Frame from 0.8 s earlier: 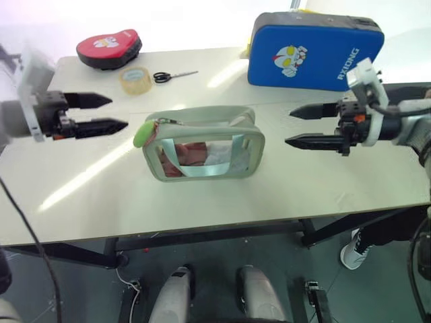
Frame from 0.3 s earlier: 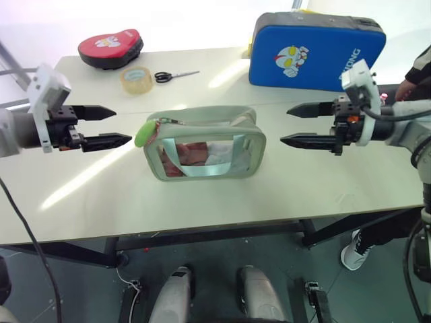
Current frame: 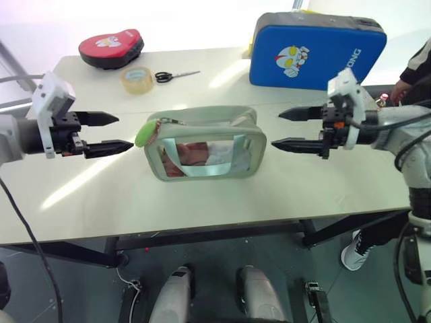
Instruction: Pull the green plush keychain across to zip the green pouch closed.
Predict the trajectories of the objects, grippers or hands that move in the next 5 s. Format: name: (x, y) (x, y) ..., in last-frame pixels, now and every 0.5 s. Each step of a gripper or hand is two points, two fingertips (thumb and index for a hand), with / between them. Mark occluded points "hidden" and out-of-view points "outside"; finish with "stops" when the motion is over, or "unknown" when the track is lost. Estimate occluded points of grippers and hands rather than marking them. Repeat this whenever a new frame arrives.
green plush keychain: (147, 133) (147, 129) (147, 126) (147, 113) (150, 108) (150, 115) (149, 118) (147, 104) (182, 102) (187, 118) (186, 116)
left gripper: (120, 120)/(135, 145) (129, 127)/(143, 153) (140, 124)/(157, 150) (153, 115)/(163, 128) (159, 114)/(163, 118) (155, 114)/(165, 131) (148, 116)/(159, 134) (148, 108)/(152, 114) (178, 103)/(181, 110) (185, 85)/(182, 127) (169, 104)/(174, 137)
right gripper: (278, 116)/(271, 143) (258, 127)/(251, 140) (251, 128)/(244, 136) (251, 126)/(244, 134) (253, 125)/(246, 132) (253, 125)/(247, 132) (251, 123)/(245, 131) stops

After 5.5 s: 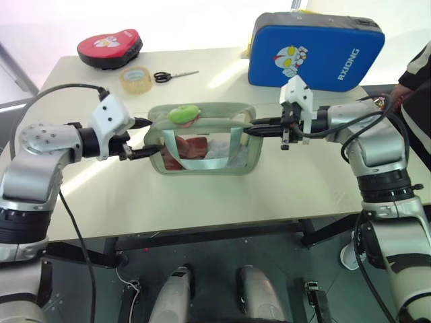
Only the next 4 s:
green plush keychain: (185, 115) (186, 115) (187, 115) (185, 110) (212, 92) (263, 93) hidden (271, 151) (268, 153)
left gripper: (153, 122)/(165, 147) (156, 127)/(160, 134) (157, 128)/(161, 132) (157, 128)/(161, 132) (157, 128)/(161, 132) (158, 128)/(162, 133) stops
right gripper: (249, 122)/(242, 131) (245, 120)/(241, 137) (205, 95)/(201, 130) (191, 98)/(187, 118) (216, 87)/(213, 95) (267, 88)/(263, 94) (274, 120)/(271, 126) (281, 121)/(267, 133) (280, 110)/(269, 135)
human hand: (397, 104)/(392, 108) (399, 105)/(394, 109) (399, 106)/(393, 111) (398, 105)/(393, 111) (401, 105)/(395, 110) (401, 104)/(396, 108) (405, 108)/(399, 113) (416, 114)/(410, 118) outside

